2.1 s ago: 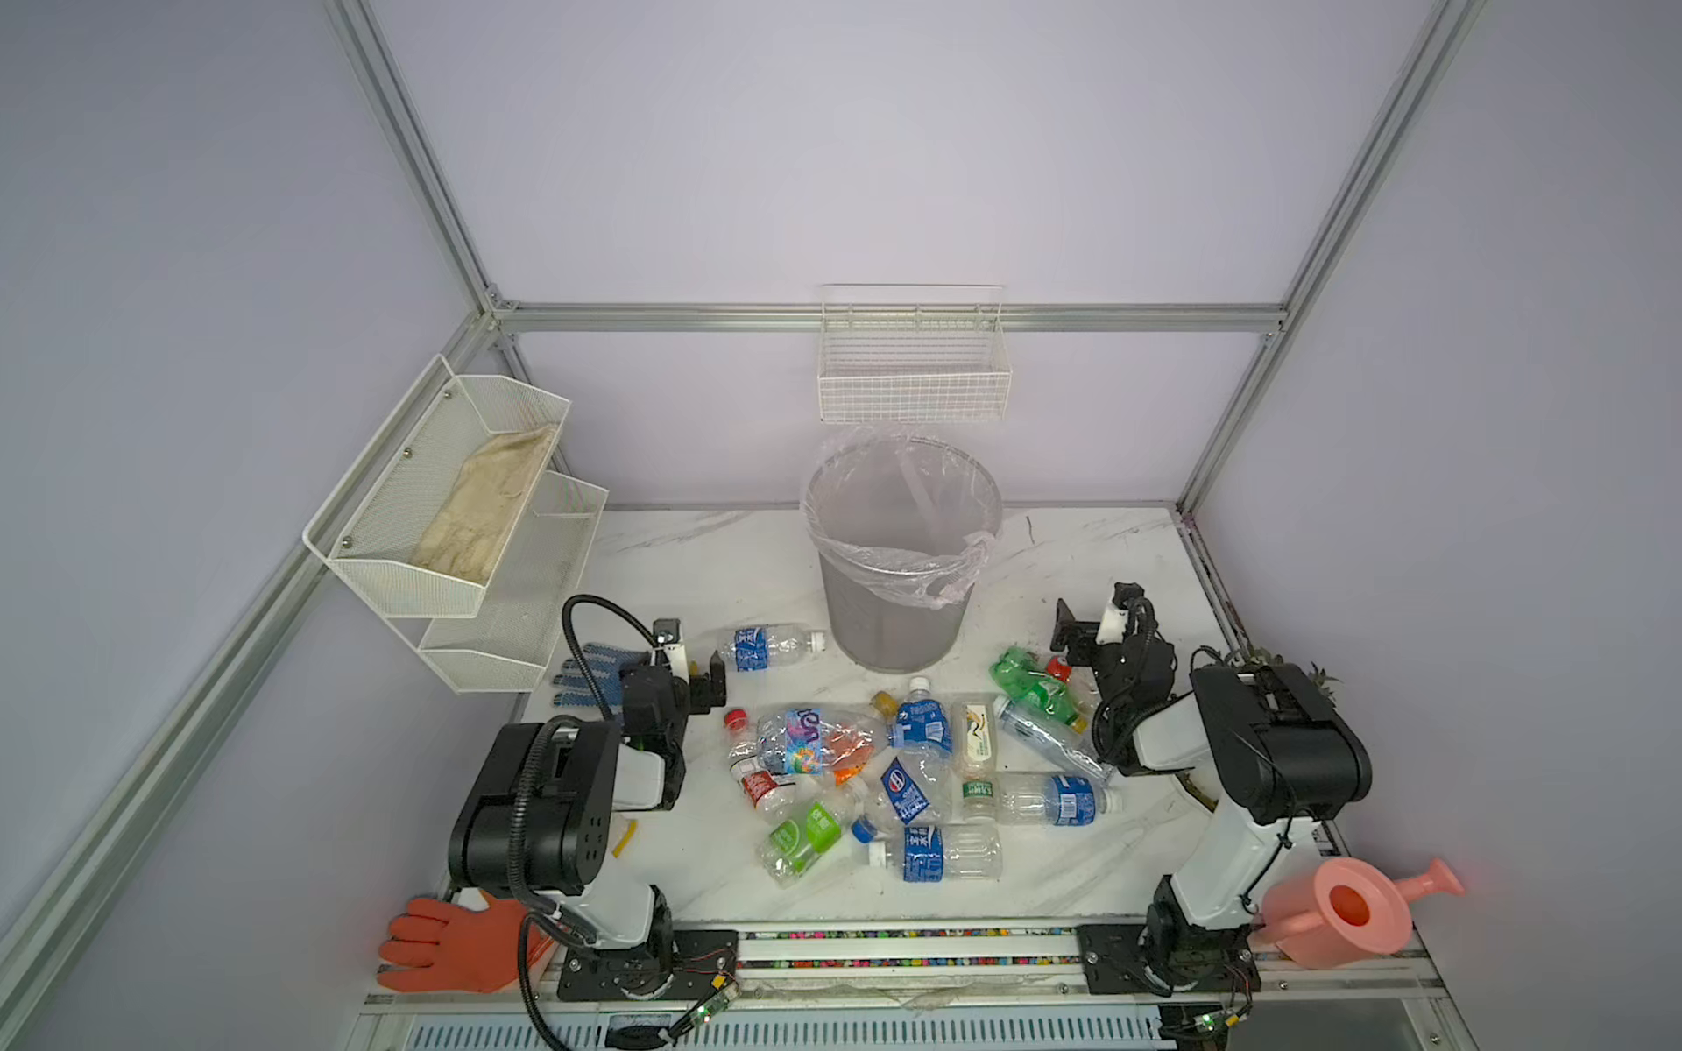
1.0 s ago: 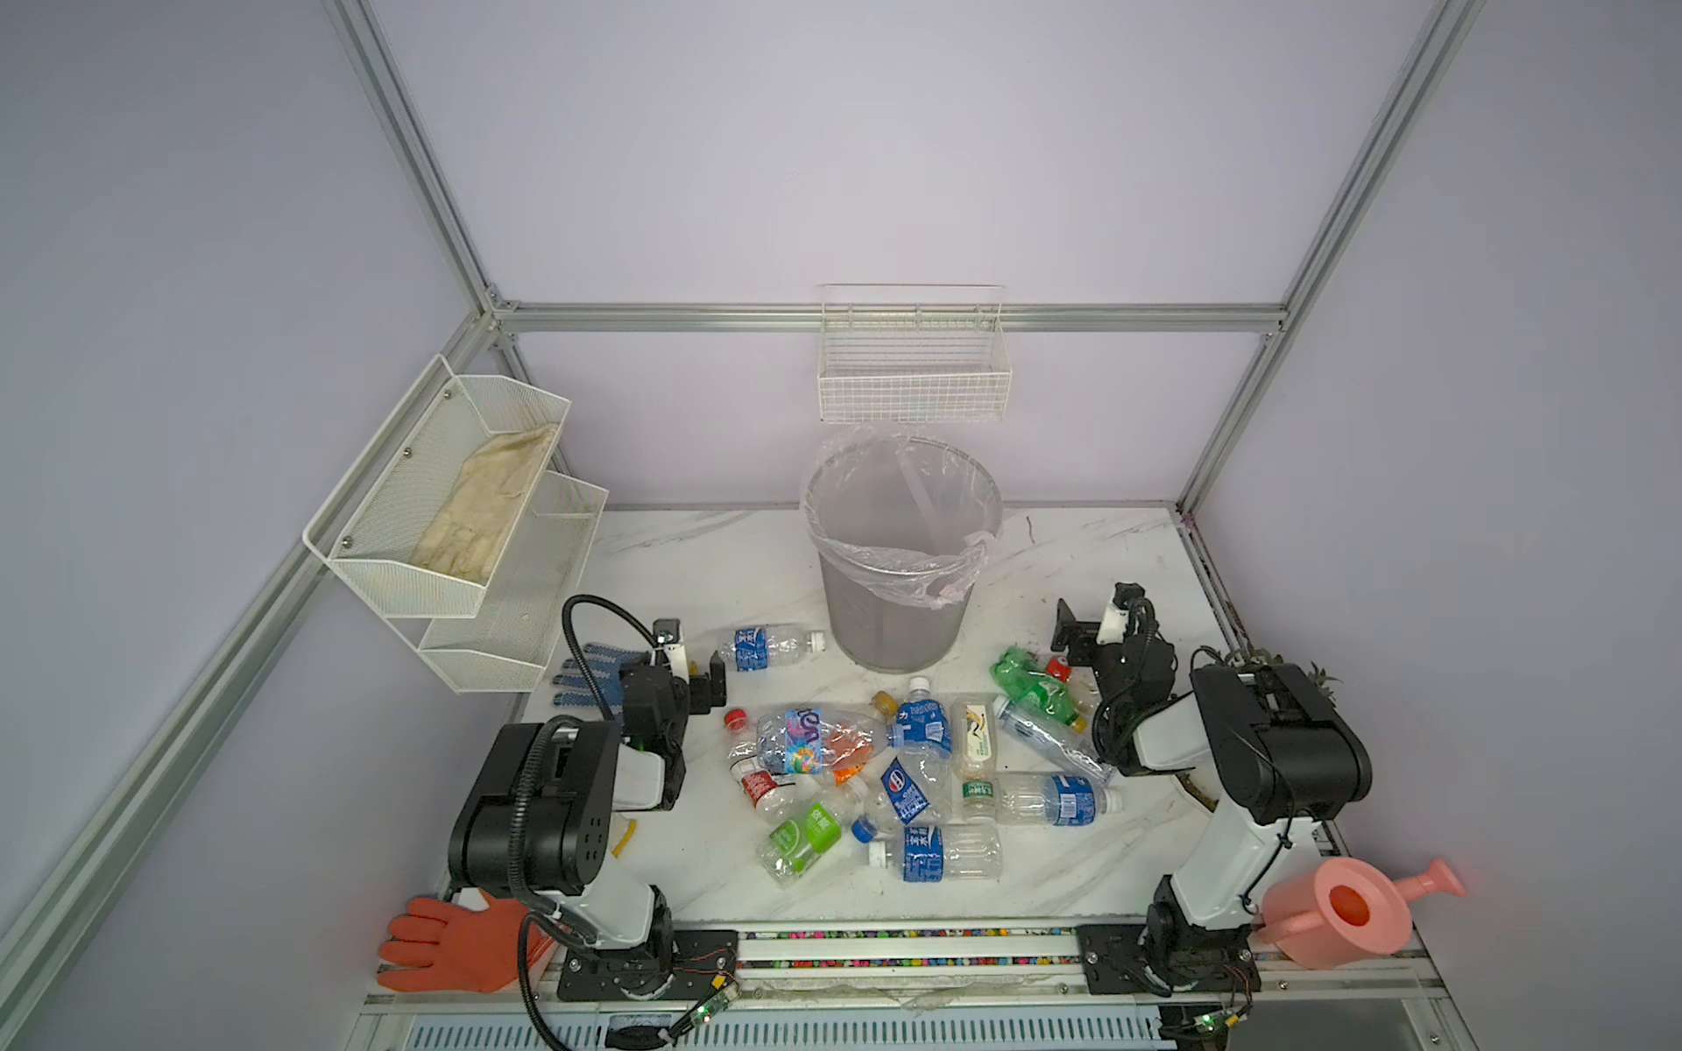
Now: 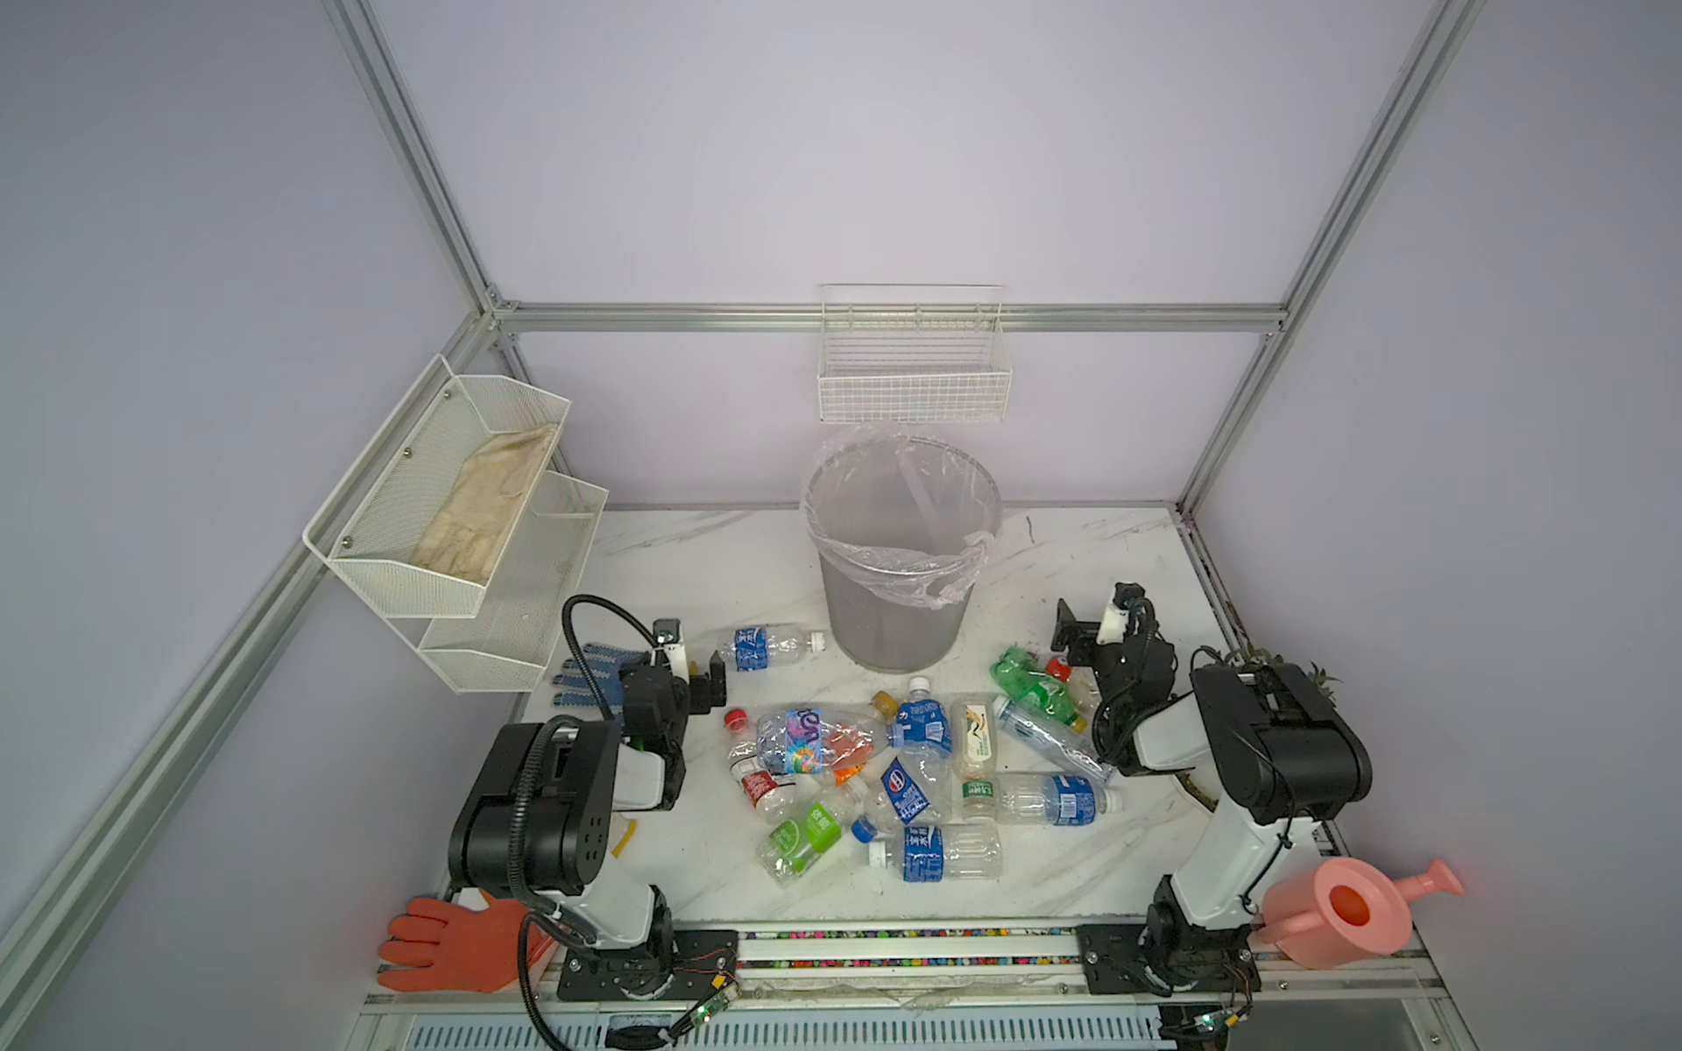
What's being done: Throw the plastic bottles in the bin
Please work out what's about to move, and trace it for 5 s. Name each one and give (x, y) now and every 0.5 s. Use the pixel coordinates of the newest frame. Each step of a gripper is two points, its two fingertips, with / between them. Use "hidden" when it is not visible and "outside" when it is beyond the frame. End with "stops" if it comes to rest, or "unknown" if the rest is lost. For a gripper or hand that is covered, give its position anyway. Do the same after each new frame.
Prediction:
robot's left gripper: (651, 654)/(715, 655) (651, 654)/(715, 655) (651, 654)/(715, 655) (651, 654)/(715, 655) (649, 655)/(714, 655) (611, 614)/(682, 602) (621, 615)/(698, 608) (648, 636)/(723, 635) (718, 652)/(779, 661) (738, 605)/(792, 627) (745, 607)/(794, 632)
robot's right gripper: (1060, 602)/(1120, 603) (1060, 602)/(1120, 603) (1060, 602)/(1120, 603) (1060, 602)/(1120, 603) (1060, 602)/(1120, 603) (1060, 602)/(1120, 603) (1060, 602)/(1120, 603) (1074, 571)/(1139, 574) (1048, 532)/(1101, 544) (1025, 598)/(1076, 601) (1024, 629)/(1070, 623)

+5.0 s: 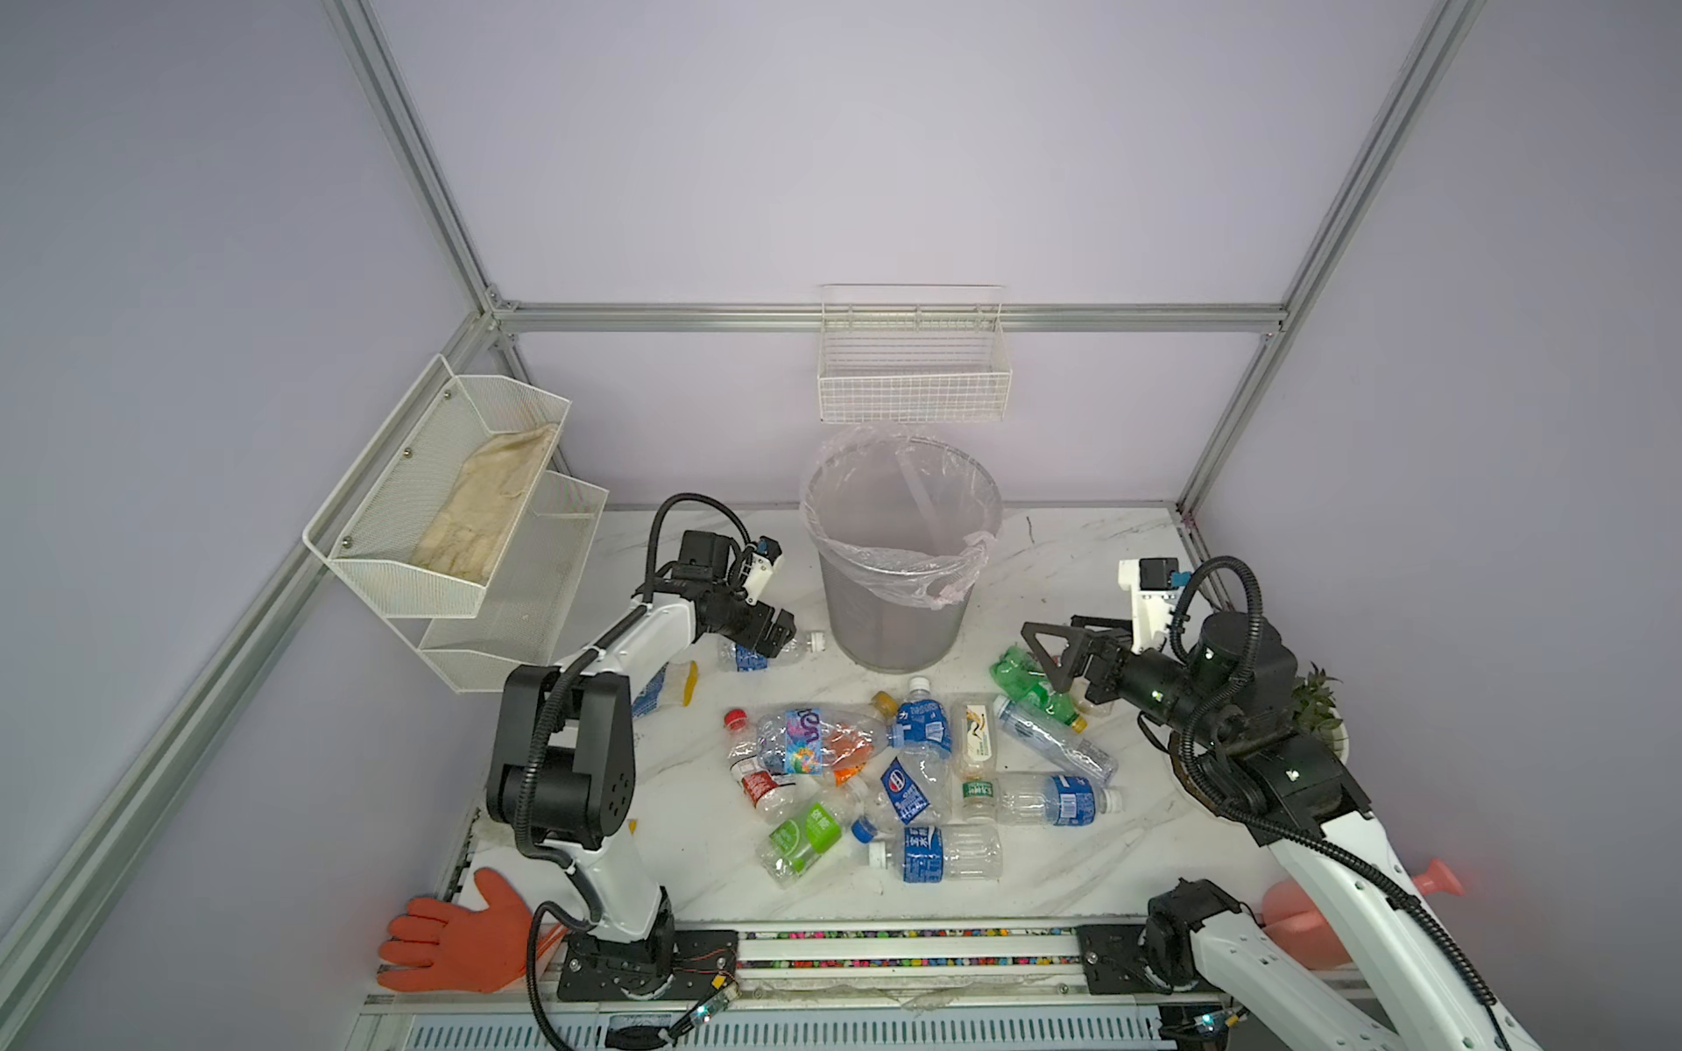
clear bottle with blue label: (767, 646) (761, 644) (755, 642) (751, 637) (745, 589) (746, 482) (769, 416) (799, 410) (901, 470) hidden hidden
robot's left gripper: (745, 607)/(794, 632) (749, 622)/(798, 647) (744, 645)/(791, 666) (746, 646)/(773, 657) (740, 598)/(769, 607) (725, 496)/(759, 503) (760, 401)/(796, 419) (798, 415)/(830, 429) (873, 440)/(931, 462) (857, 433)/(923, 461) (844, 447)/(911, 477)
robot's right gripper: (1024, 629)/(1070, 623) (1018, 645)/(1059, 637) (1021, 645)/(1062, 637) (1027, 643)/(1069, 637) (1031, 643)/(1079, 644) (1034, 646)/(1086, 652) (1031, 651)/(1079, 656) (1035, 658)/(1084, 662) stops

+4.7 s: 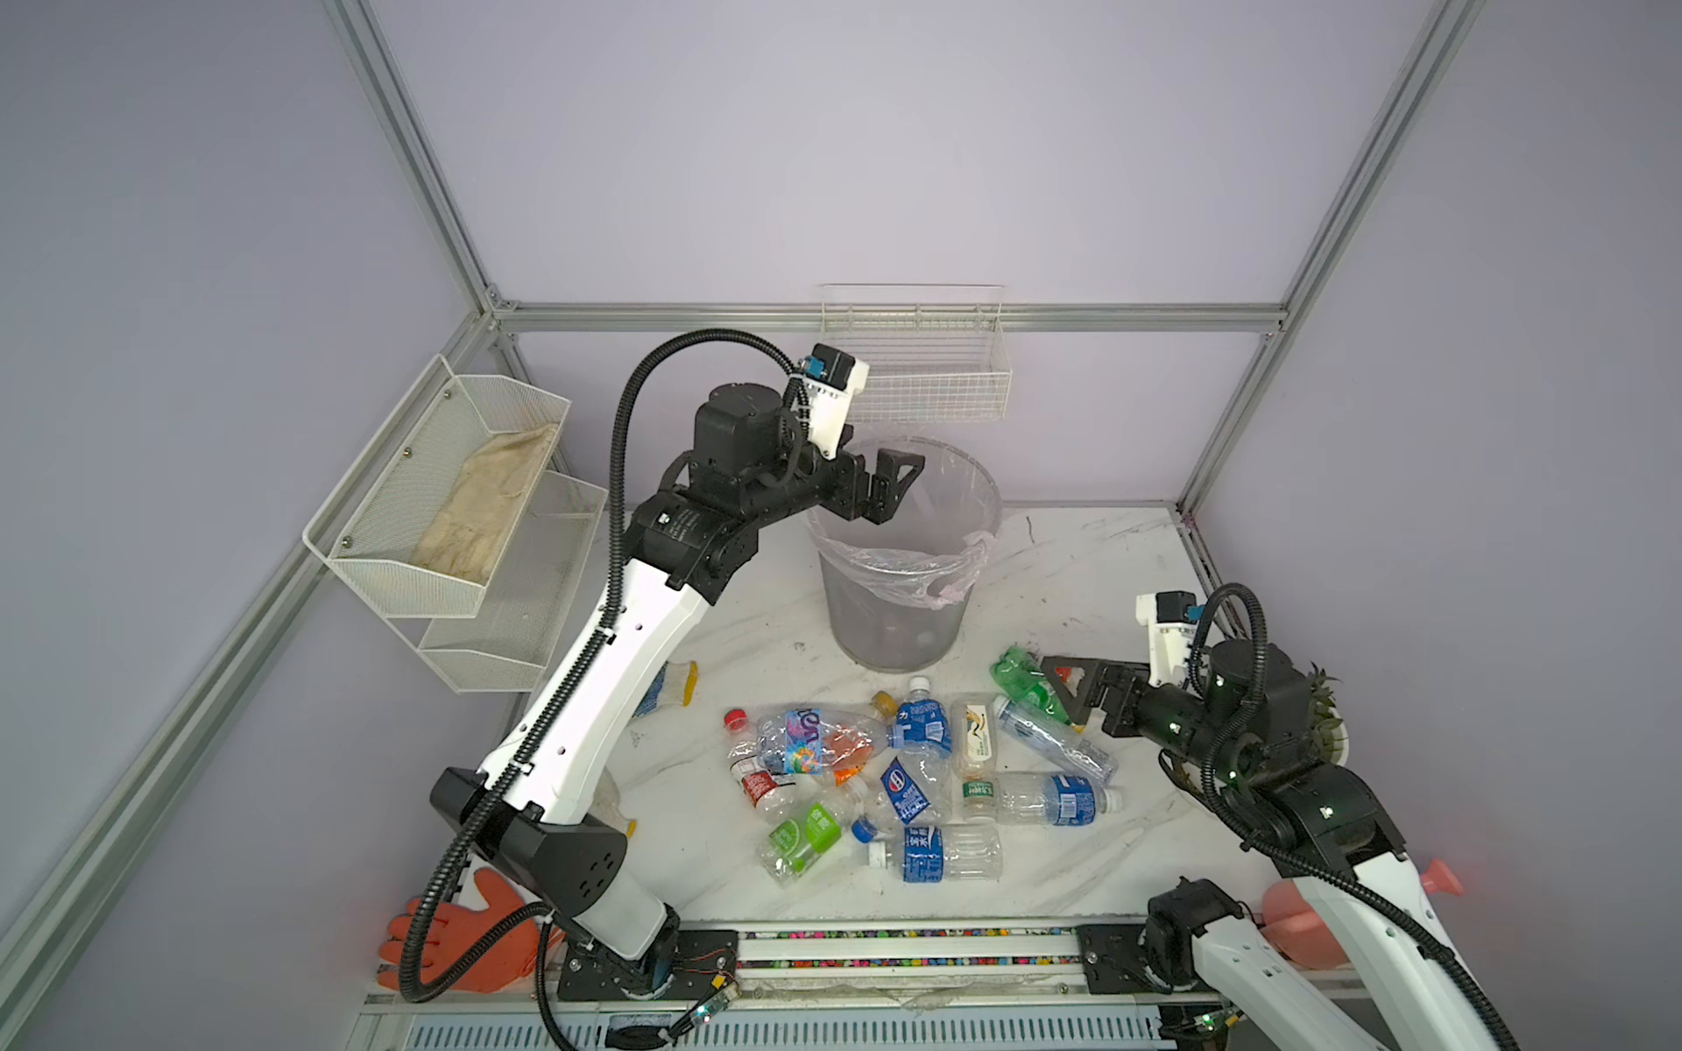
clear bottle with green and white label: (978, 754) (978, 754) (978, 754) (978, 754) (978, 754) (978, 754) (978, 754) (980, 754) (982, 750) (993, 668) (1007, 594)
robot's left gripper: (855, 431)/(921, 461) (839, 474)/(906, 506) (797, 547)/(865, 573) (755, 653)/(822, 678) (724, 705)/(792, 727) stops
robot's right gripper: (1043, 663)/(1092, 667) (1035, 665)/(1087, 673) (1026, 669)/(1080, 679) (1007, 683)/(1065, 691) (961, 702)/(1021, 705) (948, 718)/(1006, 721) (953, 727)/(1002, 730) (952, 731)/(998, 734) (961, 730)/(998, 733) (963, 639)/(1001, 646) (994, 533)/(1036, 540)

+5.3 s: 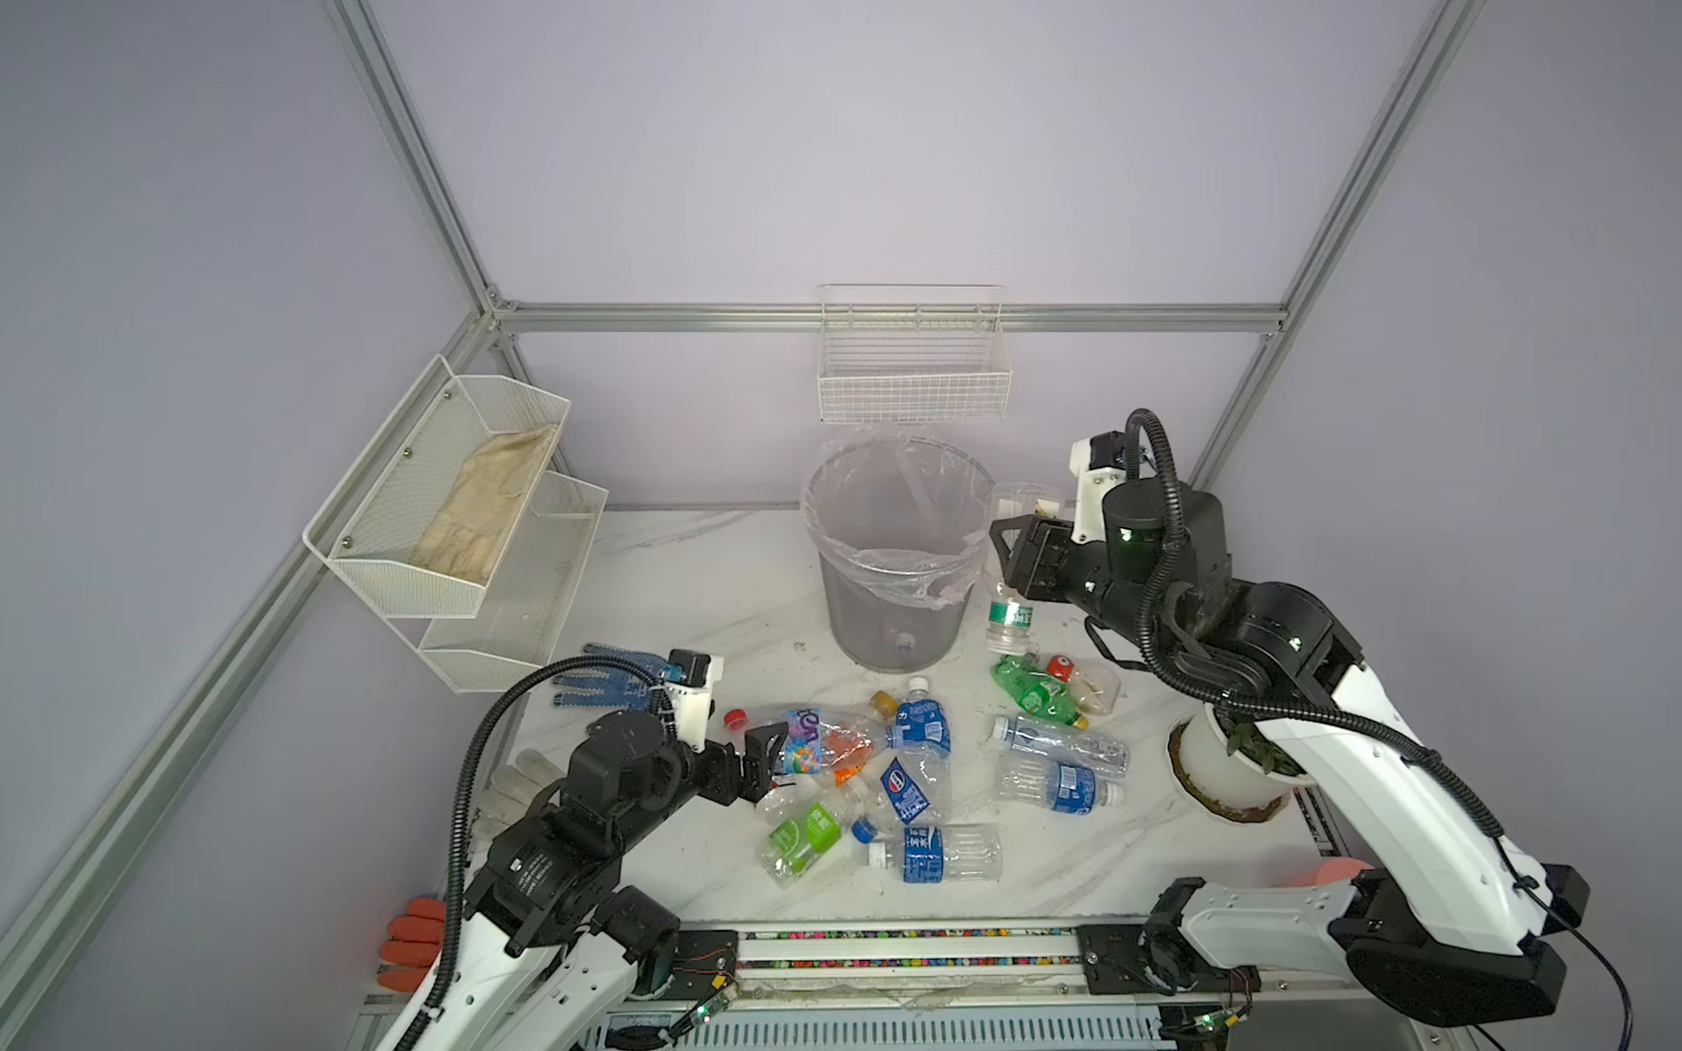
clear bottle with green and white label: (1014, 575) (999, 541) (946, 491) (880, 541) hidden hidden hidden hidden hidden hidden hidden
robot's left gripper: (718, 706)/(786, 727) (717, 706)/(786, 727) (718, 706)/(786, 728) (721, 707)/(788, 730) (722, 707)/(790, 730) (742, 712)/(807, 739) (815, 734)/(868, 787) (918, 783)/(953, 863) (961, 806)/(987, 888) (973, 815)/(996, 896) (973, 832)/(992, 904)
robot's right gripper: (992, 528)/(1033, 534) (975, 494)/(1017, 500) (920, 446)/(963, 451) (862, 461)/(935, 463) (899, 442)/(976, 446) (927, 481)/(1003, 481) (946, 516)/(1019, 513) (1005, 520)/(1079, 518) (1014, 549)/(1087, 546) (1013, 568)/(1086, 565) (1013, 578)/(1086, 574)

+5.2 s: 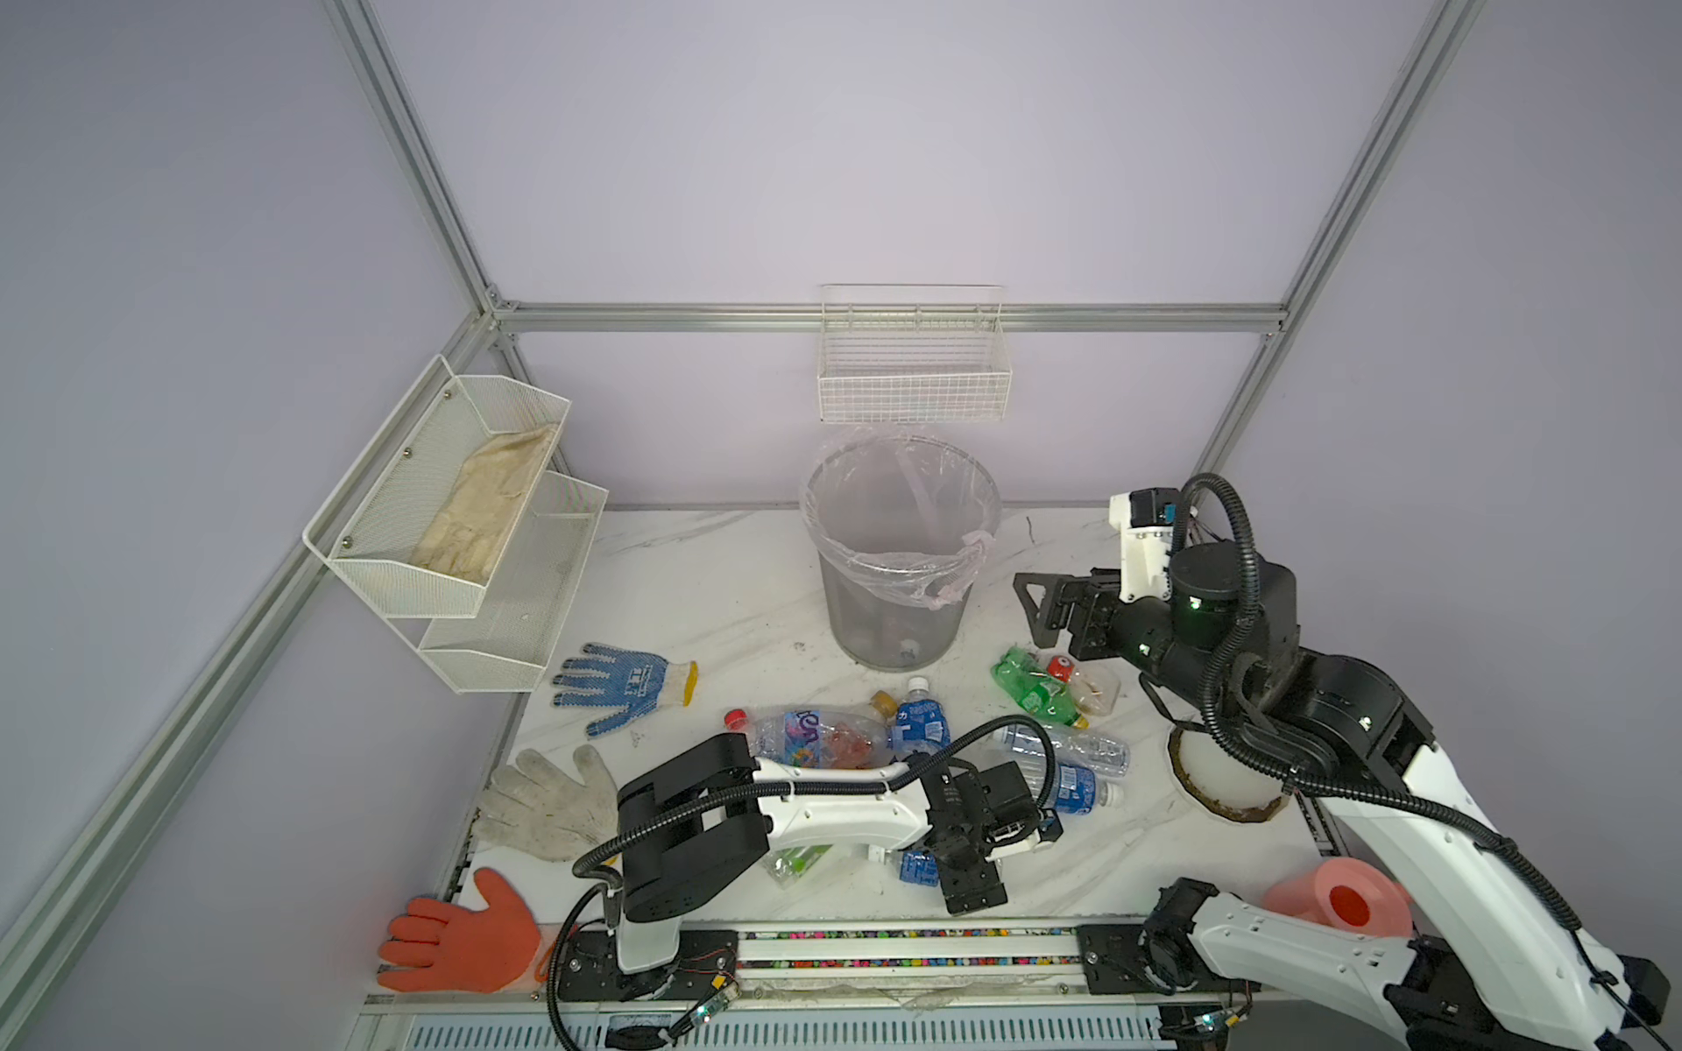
clear bottle with blue label: (936, 857) (942, 870) (945, 862) (952, 829) (932, 689) (917, 570) (915, 535) (912, 496) hidden hidden hidden
robot's left gripper: (969, 838)/(986, 905) (974, 851)/(983, 886) (979, 838)/(988, 874) (1000, 798)/(1011, 836) (976, 629)/(1001, 664) (921, 521)/(954, 546) (911, 485)/(945, 509) (908, 435)/(942, 455) (916, 405)/(948, 418) (876, 380)/(956, 401) (873, 379)/(957, 405)
robot's right gripper: (1016, 579)/(1089, 575) (1021, 578)/(1095, 575) (1035, 575)/(1109, 574) (1083, 568)/(1157, 578) (1062, 597)/(1135, 607) (1050, 622)/(1121, 631) (1045, 626)/(1116, 637) (1045, 626)/(1116, 637) (1045, 627)/(1114, 638) (1056, 624)/(1124, 635) (1042, 625)/(1110, 638)

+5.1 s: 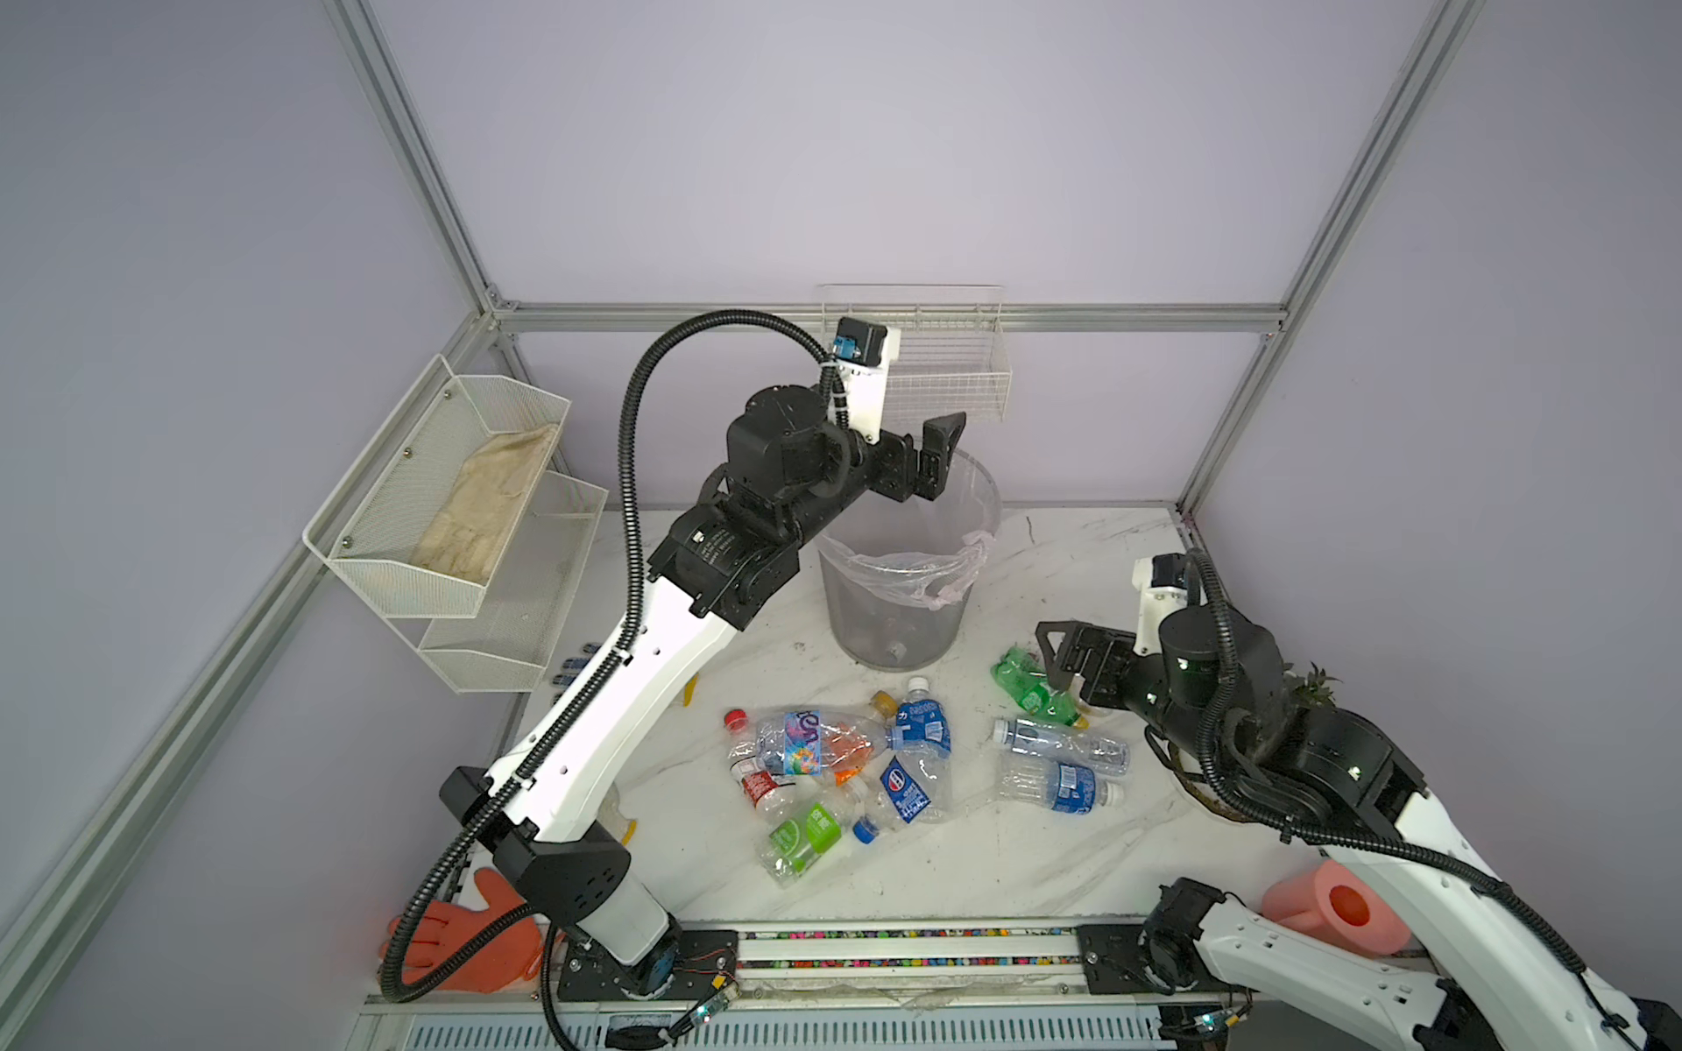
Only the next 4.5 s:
robot's left gripper: (880, 389)/(963, 417) (877, 434)/(956, 469) (831, 510)/(906, 542) (807, 618)/(878, 650) (797, 666)/(865, 694) (796, 689)/(864, 714) (793, 698)/(860, 722) (786, 704)/(853, 726) stops
robot's right gripper: (1038, 627)/(1108, 641) (1030, 631)/(1098, 659) (1031, 640)/(1089, 692) (1046, 697)/(1093, 763) (1046, 713)/(1091, 779) (1038, 734)/(1081, 798) (1023, 756)/(1065, 818) (1022, 772)/(1056, 823) (1037, 777)/(1058, 811) (1063, 735)/(1083, 771)

